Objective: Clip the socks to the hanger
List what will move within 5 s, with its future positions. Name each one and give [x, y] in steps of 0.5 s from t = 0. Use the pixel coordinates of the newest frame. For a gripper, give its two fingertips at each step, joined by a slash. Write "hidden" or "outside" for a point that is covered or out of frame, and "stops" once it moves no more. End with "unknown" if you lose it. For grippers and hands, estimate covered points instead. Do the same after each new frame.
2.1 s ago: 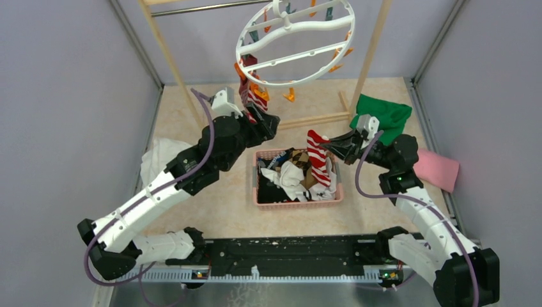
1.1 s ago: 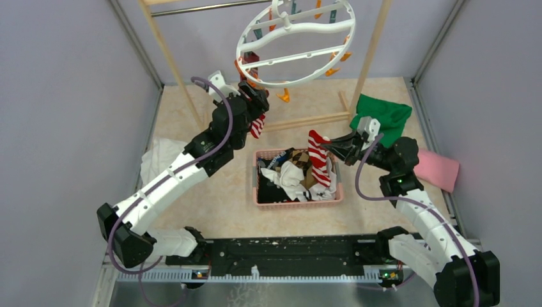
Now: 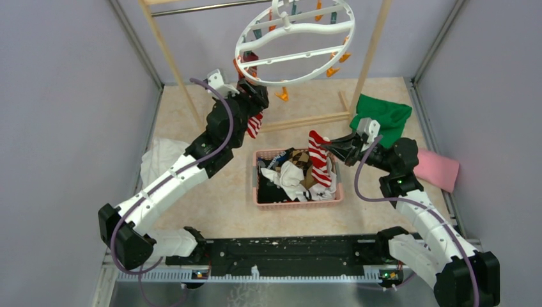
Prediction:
red and white striped sock: [319, 159] [319, 159] [317, 159] [304, 159] [303, 158] [303, 157] [301, 155] [288, 142] [277, 131] [272, 124] [268, 117]
robot's right gripper: [321, 143]/[321, 142] [321, 143]/[321, 142] [318, 145]/[319, 144] [302, 145]/[302, 144] [302, 144]/[302, 144] [302, 144]/[302, 143] [302, 143]/[302, 142] [284, 129]/[284, 129] [271, 113]/[271, 112] [266, 100]/[266, 99] [265, 98]/[265, 97]

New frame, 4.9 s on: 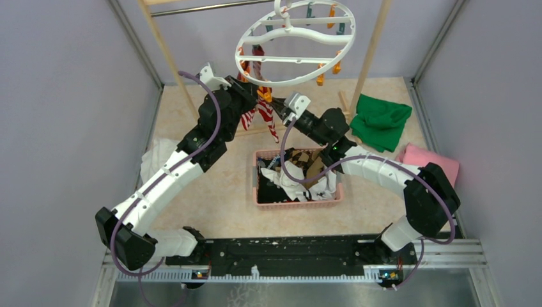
robot's left gripper: [252, 85]/[255, 83] [252, 85]/[255, 83] [250, 86]/[256, 82] [241, 90]/[257, 80] [231, 110]/[251, 104] [231, 140]/[250, 140] [243, 156]/[262, 157] [249, 159]/[267, 159] [269, 177]/[277, 175] [275, 178]/[283, 178] [283, 185]/[290, 196]
robot's right gripper: [265, 98]/[265, 97] [263, 97]/[263, 96] [262, 95]/[262, 94] [259, 99]/[265, 91] [263, 133]/[274, 109] [289, 155]/[298, 128] [336, 144]/[354, 135] [342, 145]/[360, 132] [334, 169]/[343, 155] [338, 182]/[346, 162] [341, 175]/[351, 156]

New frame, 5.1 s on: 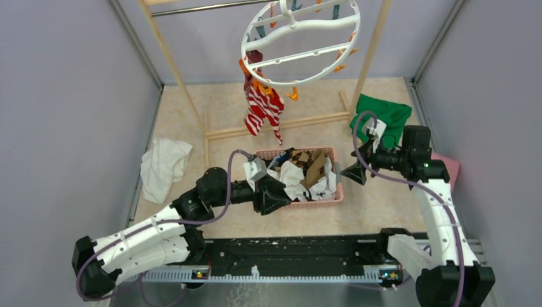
red and white striped sock: [274, 109] [270, 111] [268, 109] [265, 109] [263, 109] [261, 109] [264, 114] [268, 112] [272, 110] [275, 110] [278, 112]
white sock with black stripes: [318, 191] [318, 191] [318, 191] [321, 188] [324, 174] [319, 177] [314, 181] [311, 189] [307, 195] stops
robot's left gripper: [286, 187]/[291, 202] [300, 195]/[299, 212] [304, 189]/[305, 199] [312, 182]/[312, 182] [315, 156]/[315, 156] [311, 161]/[311, 161] [292, 164]/[295, 178] [279, 172]/[283, 201] [289, 167]/[293, 192] [300, 182]/[299, 196] [302, 191]/[302, 191]
robot's right gripper: [341, 171]/[351, 154] [343, 176]/[353, 159] [343, 179]/[354, 162] [341, 184]/[348, 165] [329, 180]/[326, 157] [321, 175]/[321, 164] [316, 176]/[316, 175] [309, 189]/[308, 188] [306, 192]/[306, 192] stops

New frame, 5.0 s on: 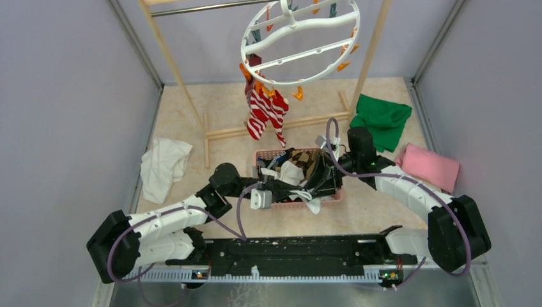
red and white striped sock: [278, 112] [276, 110] [274, 110] [270, 110] [267, 110] [265, 110] [262, 110] [262, 110] [262, 110] hidden hidden
white sock with black stripes: [306, 199] [304, 193] [307, 193] [309, 197] [309, 197] [310, 195] [311, 191] [309, 185] stops
robot's left gripper: [302, 191]/[302, 191] [300, 182]/[300, 182] [309, 178]/[309, 178] [286, 179]/[293, 203] [296, 180]/[300, 204] [279, 157]/[292, 180] [264, 140]/[280, 147] [262, 124]/[283, 121] [264, 119]/[288, 113] [261, 105]/[284, 98] [266, 107]/[289, 99]
robot's right gripper: [307, 197]/[302, 190] [320, 185]/[317, 164] [313, 183]/[312, 177] [316, 186]/[315, 185] [316, 189]/[316, 189] [317, 183]/[316, 182] [316, 179]/[316, 178] [311, 166]/[311, 165] stops

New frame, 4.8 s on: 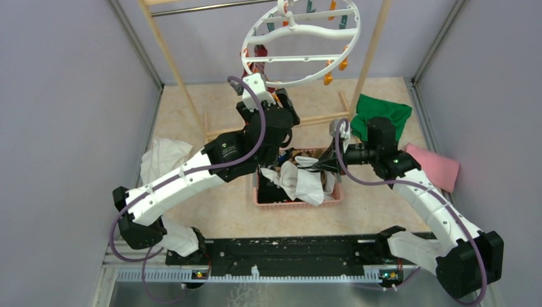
white sock with black stripes: [309, 181] [309, 181] [309, 181] [309, 181] [309, 181] [309, 178] [305, 160] [300, 143] [297, 131] [294, 127] [292, 121]
robot's left gripper: [265, 108]/[288, 101] [266, 104]/[288, 96] [264, 100]/[284, 91] [260, 96]/[279, 86] [266, 90]/[276, 85] [270, 89]/[275, 87] stops
robot's right gripper: [311, 166]/[311, 165] [311, 166]/[311, 165] [312, 166]/[312, 165] [312, 166]/[312, 165] [311, 166]/[311, 165] [311, 166]/[311, 165] [304, 142]/[304, 141] [294, 119]/[294, 118] [302, 104]/[303, 103] [299, 101]/[300, 101] [297, 99]/[298, 98]

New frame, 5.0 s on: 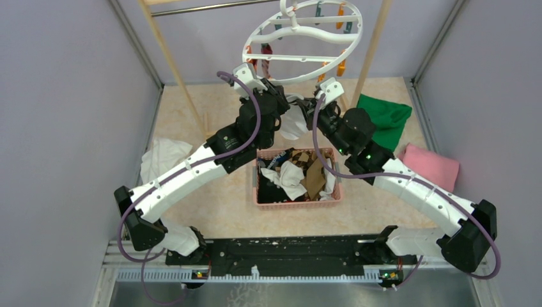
robot's left gripper: [273, 89]/[279, 86] [274, 89]/[280, 87] [274, 89]/[280, 87] [275, 89]/[280, 87] [275, 89]/[281, 87] [276, 90]/[282, 87] [276, 90]/[283, 87] [269, 96]/[288, 88] [257, 127]/[280, 133] [267, 183]/[280, 198] [269, 179]/[279, 183]
robot's right gripper: [297, 99]/[298, 98] [298, 104]/[299, 103] [300, 103]/[301, 103] [297, 99]/[298, 99] [295, 100]/[296, 100] [293, 97]/[294, 97] [291, 98]/[292, 97] [289, 99]/[295, 95] [296, 131]/[312, 110] [330, 158]/[339, 137] [341, 162]/[352, 140]

